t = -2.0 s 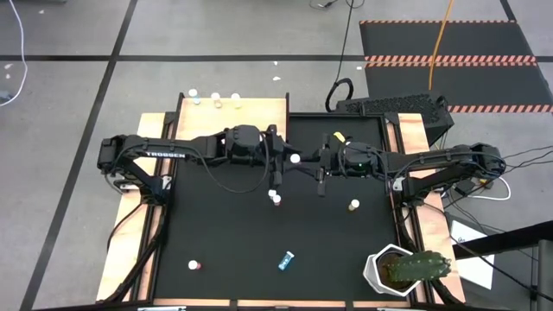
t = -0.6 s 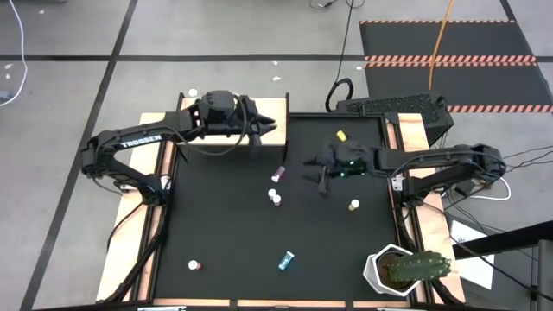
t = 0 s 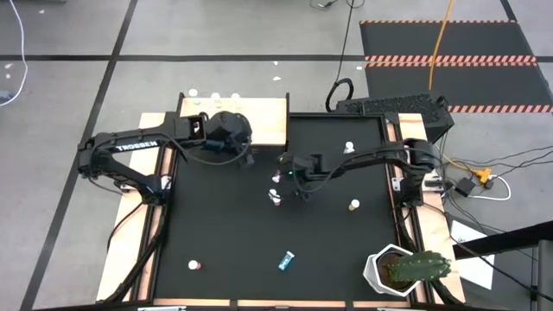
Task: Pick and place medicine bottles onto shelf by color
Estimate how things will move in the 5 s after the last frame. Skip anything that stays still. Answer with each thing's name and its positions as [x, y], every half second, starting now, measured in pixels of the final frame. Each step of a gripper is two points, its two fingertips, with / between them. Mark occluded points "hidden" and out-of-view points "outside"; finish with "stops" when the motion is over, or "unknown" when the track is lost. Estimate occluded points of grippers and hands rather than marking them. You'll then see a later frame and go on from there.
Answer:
purple medicine bottle with white cap: [278, 175] [278, 175] [282, 178] [282, 173] [280, 165] [277, 156] [277, 155] [277, 153] [277, 152] [270, 134] [259, 103]
left gripper: [243, 155]/[244, 144] [245, 169]/[251, 157] [245, 170]/[251, 158] [247, 165]/[251, 150] [261, 163]/[264, 146] [279, 162]/[282, 143] [283, 158]/[284, 146] [282, 158]/[283, 143] [283, 157]/[284, 144] [276, 137]/[276, 127] [265, 105]/[261, 96]
right gripper: [281, 180]/[278, 163] [282, 182]/[276, 170] [285, 182]/[279, 174] [285, 177]/[282, 168] [280, 169]/[279, 160] [274, 161]/[275, 152] [274, 159]/[275, 151] [274, 158]/[275, 150] [274, 157]/[275, 149] [278, 156]/[280, 144] [283, 154]/[287, 137]

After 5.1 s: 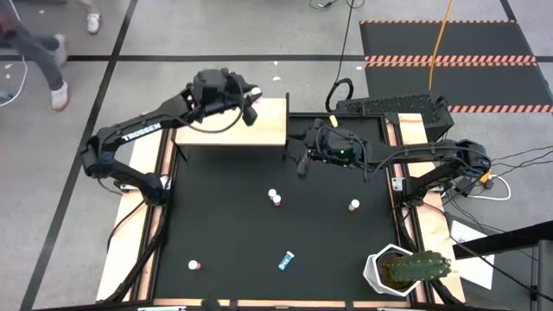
left gripper: [262, 97]/[257, 87] [266, 99]/[264, 90] [266, 101]/[265, 92] [264, 101]/[263, 93] [263, 102]/[262, 93] [262, 101]/[261, 92] [261, 97]/[258, 84] [256, 88]/[249, 74] [237, 133]/[238, 121] [217, 201]/[224, 190] [230, 238]/[240, 227]
right gripper: [284, 153]/[289, 136] [283, 141]/[290, 125] [284, 136]/[292, 121] [286, 134]/[294, 119] [289, 132]/[296, 117] [289, 132]/[296, 117] [289, 132]/[296, 117] [293, 136]/[300, 123] [304, 167]/[307, 156] [310, 202]/[311, 192] [318, 214]/[320, 205]

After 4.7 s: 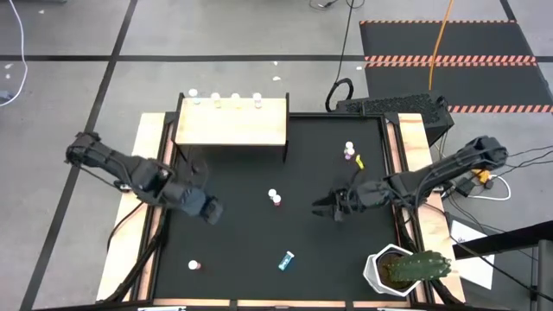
left gripper: [210, 223]/[219, 212] [240, 245]/[250, 234] [267, 251]/[279, 250] [281, 251]/[296, 258] [280, 255]/[294, 262] [279, 259]/[292, 264] [276, 257]/[290, 262] [274, 239]/[288, 244] [274, 269]/[288, 258] [277, 266]/[289, 257] [281, 261]/[289, 253]
right gripper: [311, 213]/[312, 203] [322, 215]/[324, 207] [331, 217]/[333, 209] [335, 219]/[337, 211] [335, 219]/[337, 211] [335, 219]/[337, 211] [334, 219]/[336, 211] [327, 215]/[330, 207] [328, 217]/[331, 209] [327, 222]/[331, 214] [326, 223]/[329, 215]

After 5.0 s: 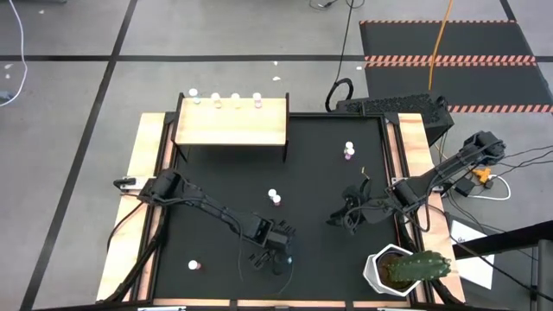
blue medicine bottle with white cap: [286, 257] [291, 231] [295, 213] [299, 205] [299, 199] [298, 186] [299, 176] [301, 170] [302, 168] [301, 166] [282, 151]
left gripper: [281, 261]/[289, 253] [287, 234]/[293, 225] [291, 216]/[298, 207] [294, 209]/[300, 200] [291, 201]/[297, 190] [284, 183]/[289, 168] [289, 181]/[294, 163] [298, 180]/[301, 160] [304, 174]/[305, 161] [305, 169]/[306, 161] [286, 154]/[286, 146]
right gripper: [326, 223]/[329, 215] [315, 238]/[312, 227] [304, 222]/[300, 211] [298, 215]/[298, 205] [297, 207]/[298, 198] [295, 194]/[297, 184] [295, 182]/[299, 173] [297, 175]/[300, 166] [297, 172]/[301, 164] [297, 171]/[300, 162] [296, 168]/[300, 157]

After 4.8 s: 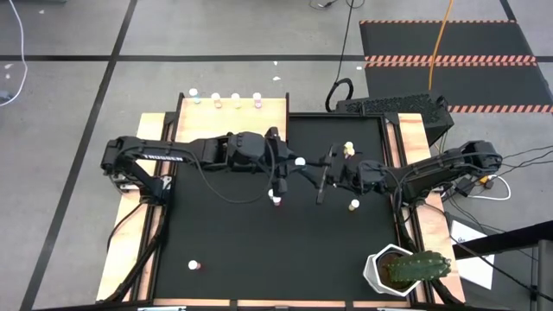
blue medicine bottle with white cap: [300, 164] [254, 131] [208, 98] [204, 101] [199, 103] [194, 106] stops
left gripper: [304, 168]/[305, 159] [258, 134]/[256, 126] [213, 100]/[207, 92] [208, 103]/[202, 95] [203, 105]/[198, 98] [199, 108]/[193, 101] [205, 106]/[196, 98] [211, 104]/[200, 96] [244, 162]/[243, 150] [265, 198]/[269, 184] [273, 208]/[279, 193]
right gripper: [296, 170]/[299, 161] [296, 164]/[301, 152] [297, 157]/[303, 143] [298, 156]/[304, 142] [298, 154]/[304, 141] [298, 153]/[304, 140] [304, 153]/[310, 140] [311, 152]/[317, 140] [318, 169]/[321, 157] [322, 184]/[325, 172] [325, 191]/[328, 180]

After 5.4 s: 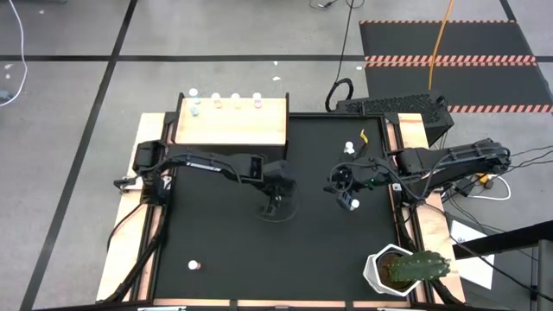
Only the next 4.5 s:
red medicine bottle with white cap: hidden [276, 200] hidden hidden [282, 190] hidden hidden hidden [216, 102] [216, 101]
left gripper: [276, 210]/[283, 195] [275, 208]/[282, 195] [276, 206]/[281, 197] [276, 206]/[281, 197] [278, 197]/[283, 189] [267, 147]/[270, 139] [246, 122]/[244, 114] [222, 105]/[216, 98] stops

